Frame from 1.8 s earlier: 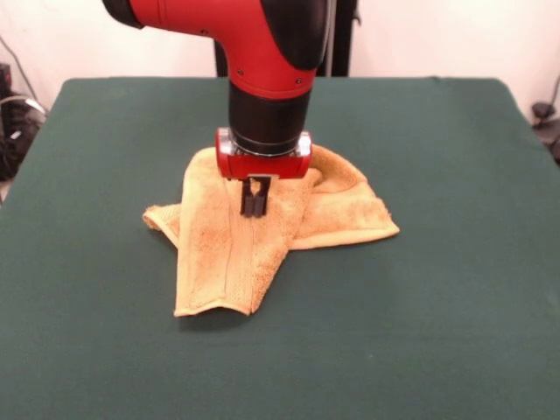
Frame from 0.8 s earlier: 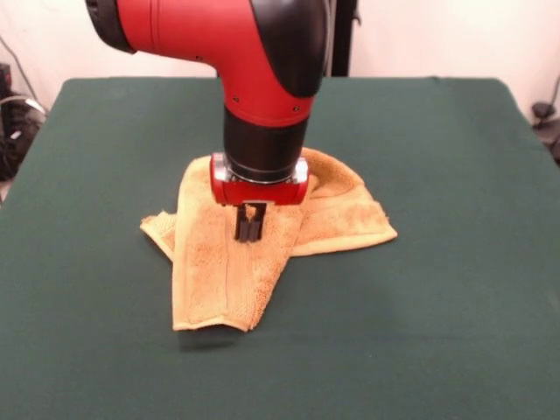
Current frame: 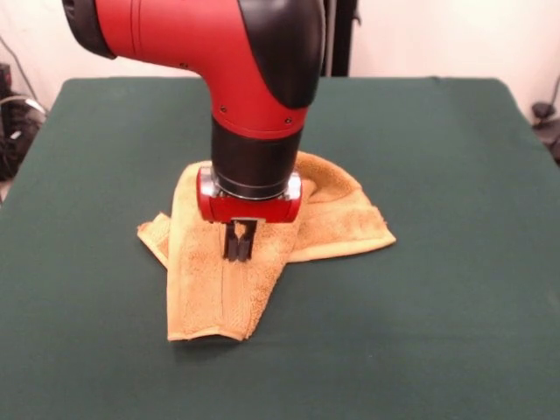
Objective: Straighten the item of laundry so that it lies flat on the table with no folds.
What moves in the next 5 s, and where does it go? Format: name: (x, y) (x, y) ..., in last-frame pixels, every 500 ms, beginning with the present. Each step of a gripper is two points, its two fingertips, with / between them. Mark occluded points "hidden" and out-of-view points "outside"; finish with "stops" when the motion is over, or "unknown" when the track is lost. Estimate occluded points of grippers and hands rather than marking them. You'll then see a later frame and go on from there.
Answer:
gripper: (241, 260)/(241, 260) (230, 274)/(230, 274) (225, 282)/(225, 282) (225, 299)/(225, 299) (230, 306)/(230, 306) (231, 305)/(231, 305) (231, 305)/(231, 305) (231, 305)/(231, 305) (232, 305)/(232, 305) (252, 306)/(214, 304) (253, 305)/(215, 303)

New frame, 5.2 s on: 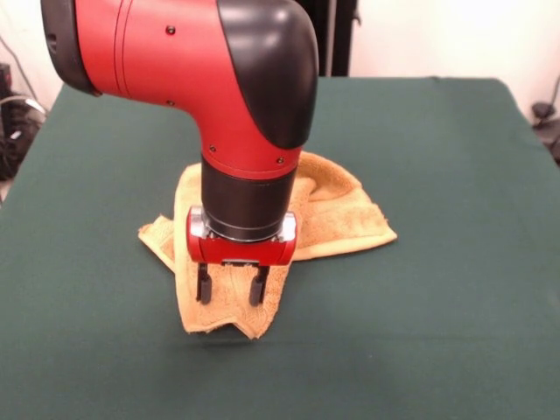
gripper: (254, 304)/(216, 303) (256, 302)/(218, 300) (256, 302)/(218, 300) (257, 301)/(219, 300) (259, 298)/(221, 297) (260, 296)/(223, 295) stops

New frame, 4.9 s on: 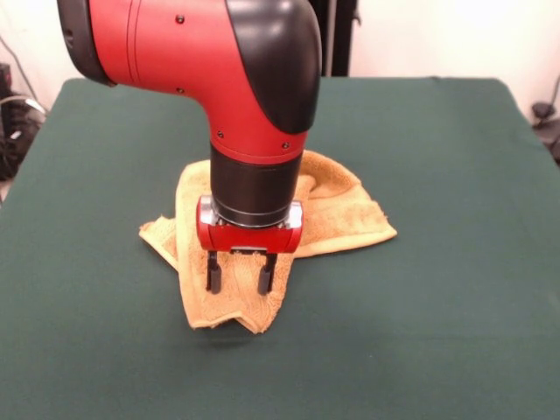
gripper: (262, 294)/(225, 292) (262, 294)/(225, 292) (262, 294)/(225, 292) (262, 294)/(225, 292) (263, 295)/(225, 293) (262, 296)/(225, 295) (262, 297)/(225, 295) (263, 296)/(225, 295) (263, 297)/(225, 296) (247, 299)/(247, 299) (247, 299)/(247, 299)

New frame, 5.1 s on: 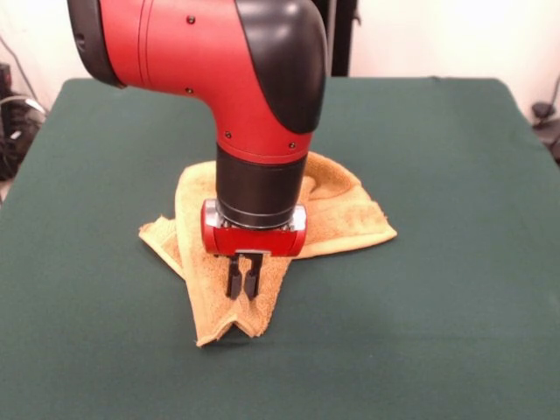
orange towel: (261, 233) (261, 233) (262, 232) (262, 229) (262, 226) (261, 219) (257, 206) (254, 192) (254, 187) stops
gripper: (247, 299)/(247, 299) (247, 298)/(247, 298) (249, 296)/(249, 296) (249, 292)/(249, 292) (249, 290)/(249, 290) (245, 278)/(245, 278) (233, 260)/(233, 260) (225, 242)/(225, 242) (225, 238)/(225, 238) (226, 238)/(226, 238) (230, 236)/(230, 236)

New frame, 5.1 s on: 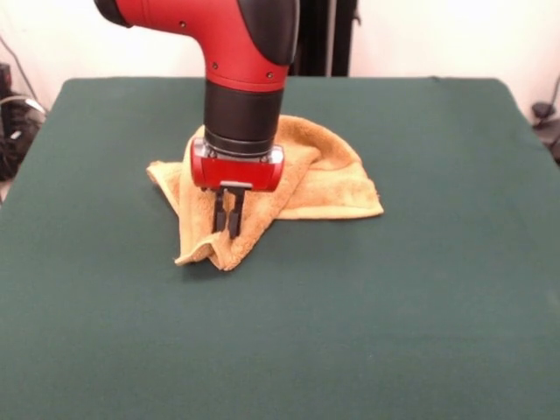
orange towel: (256, 185) (257, 184) (258, 182) (260, 174) (264, 164) (265, 161) (268, 160) (271, 156) (274, 155) (272, 162) (271, 167)
gripper: (231, 236)/(231, 236) (232, 235)/(232, 235) (232, 233)/(232, 233) (236, 217)/(236, 217) (239, 202)/(239, 202) (243, 197)/(243, 197) (250, 196)/(250, 196) (262, 183)/(262, 183) (266, 186)/(266, 186) (264, 215)/(264, 215) (264, 226)/(264, 226)

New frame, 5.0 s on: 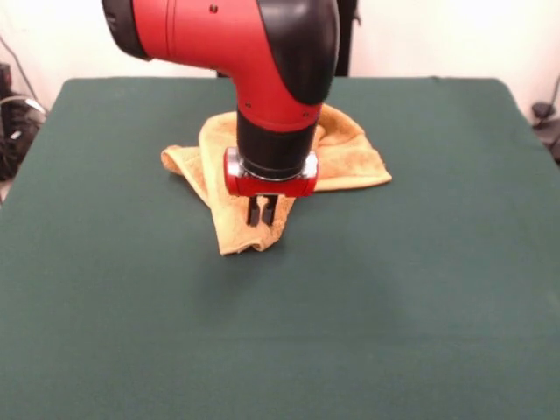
orange towel: (270, 167) (270, 168) (270, 169) (270, 170) (270, 182) (269, 209) (268, 234) (267, 255) (267, 268) (267, 278) (267, 280)
gripper: (264, 226)/(264, 226) (264, 227)/(264, 227) (264, 229)/(264, 229) (264, 229)/(264, 229) (264, 241)/(264, 241) (261, 275)/(261, 275) (259, 306)/(259, 306) (261, 327)/(261, 327) (263, 344)/(263, 344) (265, 356)/(265, 356) (266, 358)/(266, 358)

